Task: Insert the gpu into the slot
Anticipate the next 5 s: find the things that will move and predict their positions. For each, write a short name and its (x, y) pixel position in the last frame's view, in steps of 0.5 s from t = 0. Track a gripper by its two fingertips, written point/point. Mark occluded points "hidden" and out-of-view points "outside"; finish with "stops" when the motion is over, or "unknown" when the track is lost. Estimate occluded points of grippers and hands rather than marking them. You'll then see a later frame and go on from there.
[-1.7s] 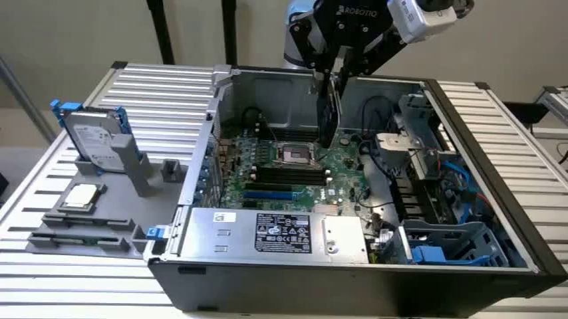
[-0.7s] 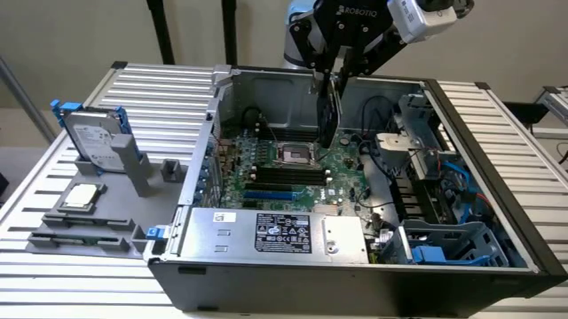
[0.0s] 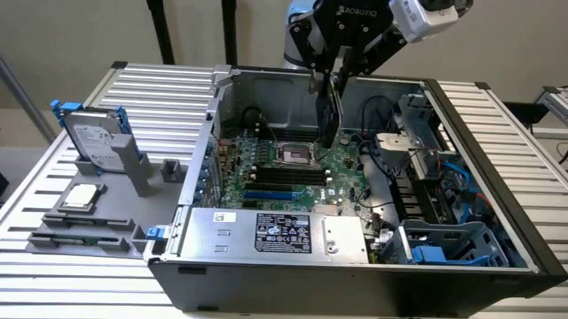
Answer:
gripper: (334, 94)/(322, 93) (333, 94)/(321, 94) (332, 94)/(320, 94) (331, 94)/(320, 95) (330, 94)/(320, 96) (330, 95)/(319, 97) (329, 95)/(320, 98) (329, 96)/(320, 99) (330, 97)/(322, 101) (331, 98)/(324, 103) (333, 100)/(326, 105)

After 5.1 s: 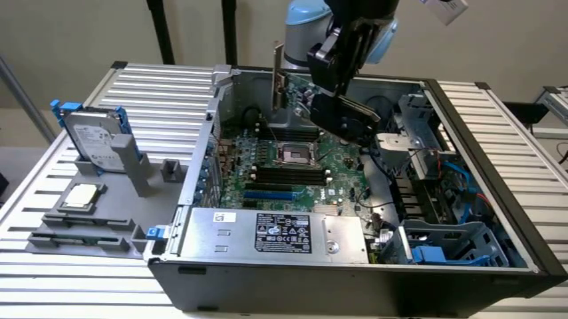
graphics card with black cooler: (326, 108) (326, 110) (326, 113) (326, 115) (327, 117) (326, 119) (326, 120) (319, 124) (312, 129) (304, 133) (296, 138)
gripper: (333, 100)/(327, 106) (334, 101)/(329, 108) (336, 103)/(332, 109) (337, 104)/(334, 111) (335, 107)/(333, 114) (333, 109)/(333, 116) (332, 110)/(332, 118) (324, 113)/(325, 121) (316, 117)/(317, 125) (310, 122)/(310, 130) (303, 127)/(303, 135)

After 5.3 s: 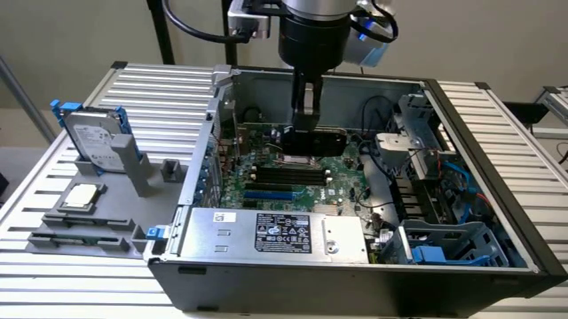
graphics card with black cooler: (291, 141) (286, 145) (282, 149) (278, 153) (276, 157) (273, 160) (272, 164) (271, 167) (270, 169) (269, 172) (268, 173)
gripper: (299, 130)/(299, 138) (292, 134)/(292, 142) (289, 138)/(289, 146) (286, 142)/(286, 150) (284, 147)/(284, 155) (283, 151)/(282, 158) (281, 154)/(281, 162) (280, 158)/(280, 166) (279, 161)/(278, 169) (277, 163)/(277, 171) (276, 165)/(275, 173)

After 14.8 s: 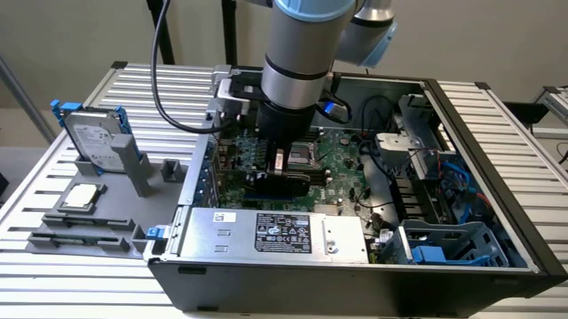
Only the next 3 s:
gripper: (269, 175)/(269, 182) (269, 175)/(269, 183) (269, 176)/(269, 184) (269, 177)/(269, 185) (270, 173)/(269, 185) (270, 163)/(270, 177) (270, 157)/(270, 171)

